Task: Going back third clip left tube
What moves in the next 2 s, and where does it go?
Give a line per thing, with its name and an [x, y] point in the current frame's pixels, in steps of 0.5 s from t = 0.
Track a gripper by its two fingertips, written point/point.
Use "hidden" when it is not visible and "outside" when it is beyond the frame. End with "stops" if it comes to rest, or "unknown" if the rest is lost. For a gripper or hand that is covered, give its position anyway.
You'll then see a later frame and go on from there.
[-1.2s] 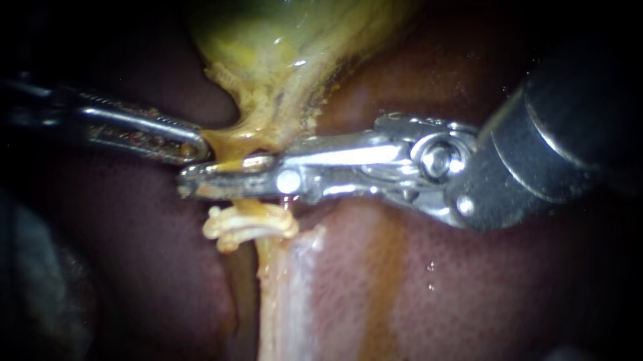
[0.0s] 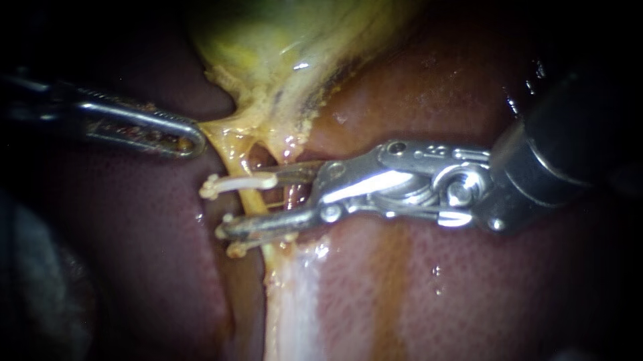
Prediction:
white surgical clip: [239, 185] [239, 185] [238, 185] [249, 189] [271, 203]
white surgical clip: [255, 224] [254, 225] [254, 225] [261, 231] [274, 243]
white surgical clip: [261, 240] [261, 240] [261, 240] [268, 246] [280, 259]
green gallbladder with tubes: [293, 68] [293, 68] [293, 68] [297, 73] [303, 81]
left gripper: [204, 137]/[200, 149] [204, 137]/[200, 149] [204, 137]/[200, 149] [217, 141]/[212, 154] [252, 152]/[247, 165]
right gripper: [248, 170]/[218, 232] [303, 171]/[294, 239] [388, 182]/[393, 254] [413, 164]/[416, 236] [414, 165]/[417, 237]

